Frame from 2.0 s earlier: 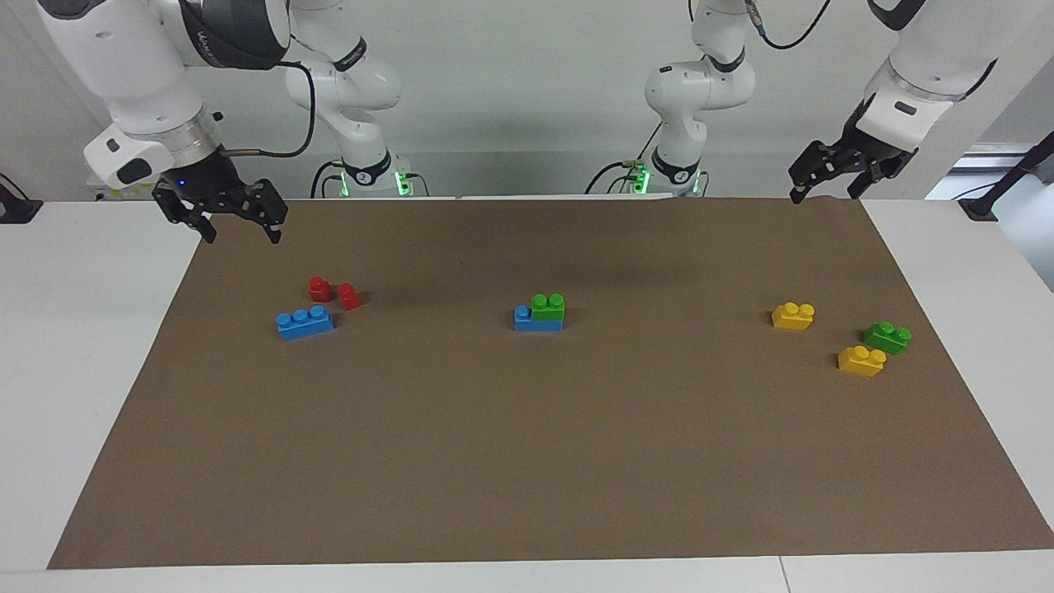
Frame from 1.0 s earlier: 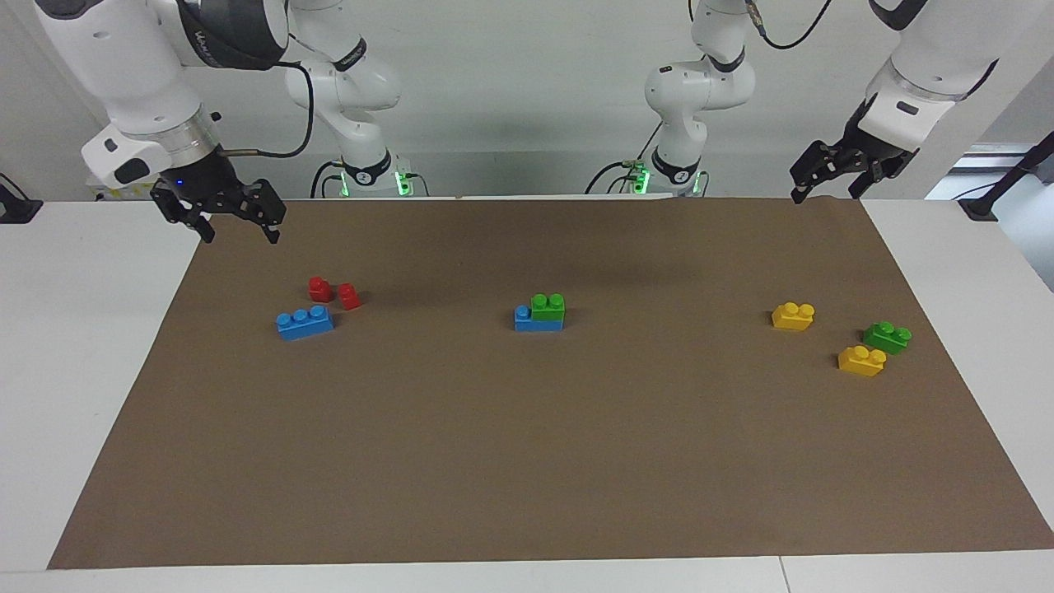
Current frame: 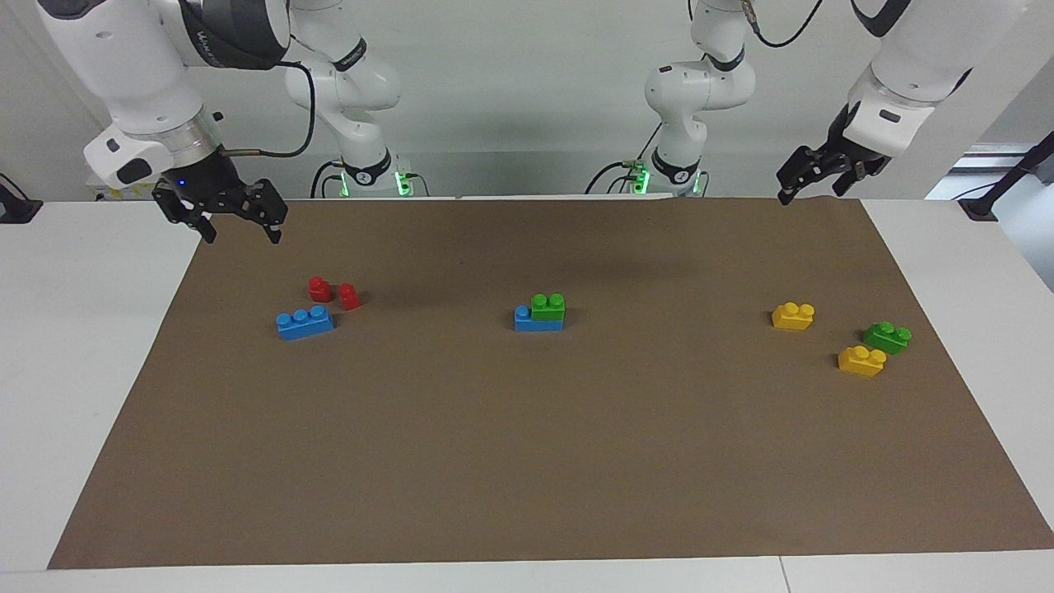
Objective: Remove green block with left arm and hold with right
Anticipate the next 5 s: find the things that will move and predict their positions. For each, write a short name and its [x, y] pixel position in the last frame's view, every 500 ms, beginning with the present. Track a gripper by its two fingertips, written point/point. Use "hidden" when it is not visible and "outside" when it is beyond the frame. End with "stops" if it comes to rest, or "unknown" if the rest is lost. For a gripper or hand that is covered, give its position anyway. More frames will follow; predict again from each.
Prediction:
robot's left gripper: [788, 200]/[838, 191] [739, 223]/[766, 194] [709, 238]/[713, 203] [656, 245]/[654, 209] [609, 277]/[598, 239] [581, 299]/[568, 261] [565, 304]/[553, 267] [555, 315]/[545, 279] [557, 320]/[547, 285] stops
robot's right gripper: [215, 238]/[275, 239] [241, 236]/[296, 246] [335, 234]/[364, 265] [407, 249]/[420, 287] [449, 263]/[455, 302] [477, 273]/[479, 311] [490, 281]/[491, 318] [496, 291]/[498, 327] [511, 300]/[513, 335] [519, 303]/[521, 338] [519, 308]/[521, 341]

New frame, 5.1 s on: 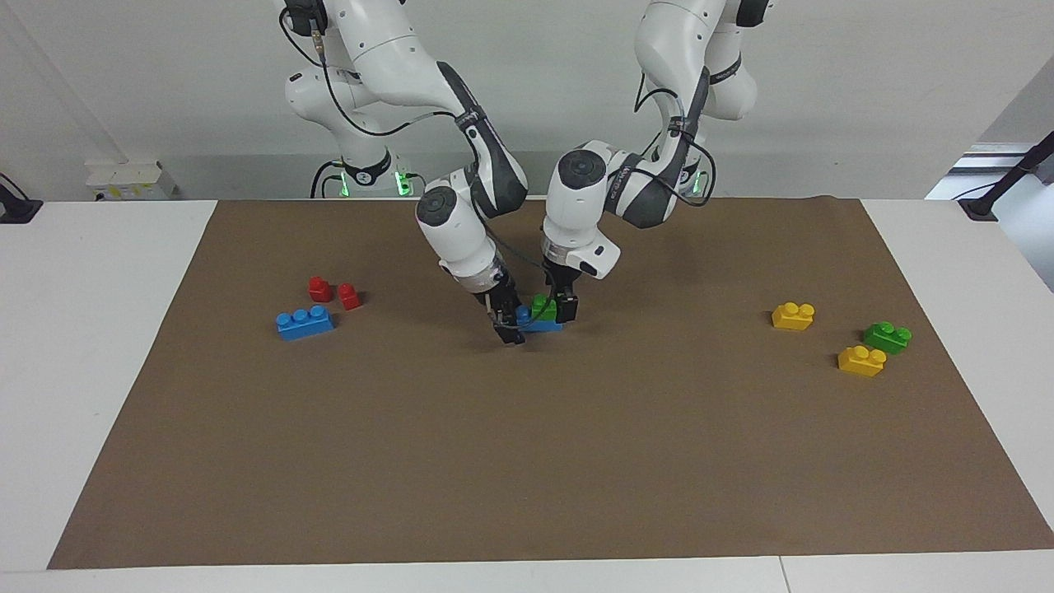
green block: [548, 308] [548, 308] [550, 308] [550, 306] [550, 306] [572, 298] [631, 301] [716, 311] [764, 316] [788, 331] [797, 350]
long blue block: [538, 320] [540, 321] [543, 321] [543, 321] [543, 321] [540, 325] [467, 339] [370, 347] [352, 353] stops
robot's left gripper: [561, 323]/[550, 288] [561, 323]/[550, 288] [560, 324]/[550, 289] [556, 318]/[551, 301] [557, 317]/[553, 304] [582, 310]/[578, 297] [647, 312]/[642, 298] [729, 325]/[725, 310] [775, 327]/[776, 314] [798, 344]/[800, 331] [807, 365]/[806, 352]
robot's right gripper: [519, 310]/[521, 342] [521, 318]/[522, 338] [524, 321]/[525, 333] [525, 320]/[526, 333] [524, 322]/[525, 334] [520, 328]/[523, 340] [444, 345]/[447, 358] [348, 351]/[349, 365] [334, 356]/[334, 370] [334, 358]/[334, 372] [328, 347]/[326, 382]

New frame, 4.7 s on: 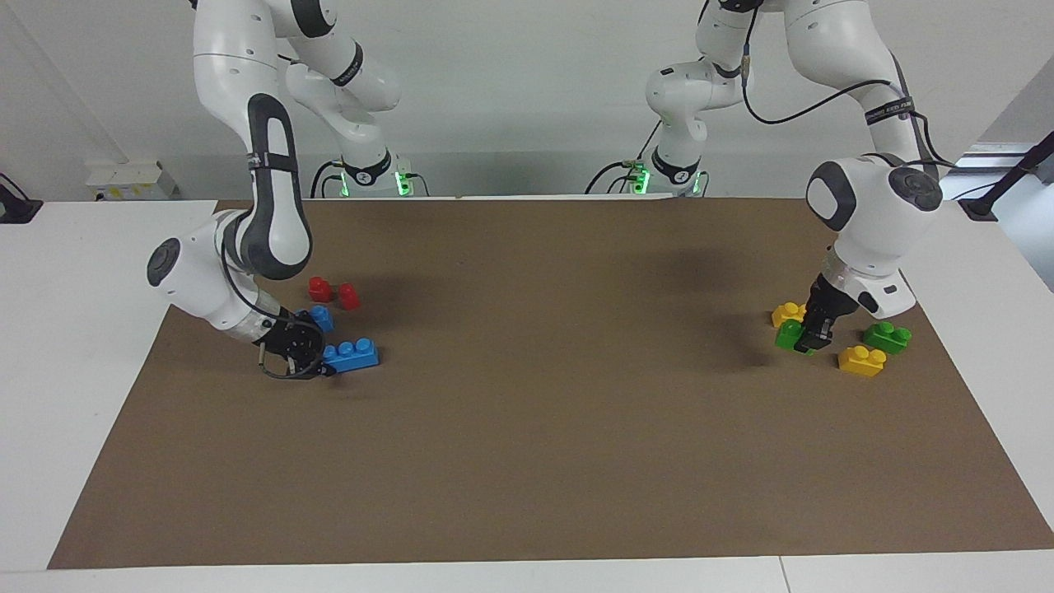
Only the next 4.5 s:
green block: [794, 336] [799, 357] [801, 372] stops
robot's left gripper: [803, 350]/[804, 337] [809, 371]/[807, 357] [809, 387]/[808, 373] [811, 392]/[809, 371] [821, 395]/[817, 358] [817, 360]/[831, 323] [810, 322]/[846, 295] [798, 267]/[846, 253] [795, 229]/[844, 219] [788, 224]/[837, 214]
robot's right gripper: [333, 357]/[333, 374] [327, 342]/[324, 381] [298, 311]/[305, 349] [253, 265]/[293, 282] [237, 231]/[295, 230] stops

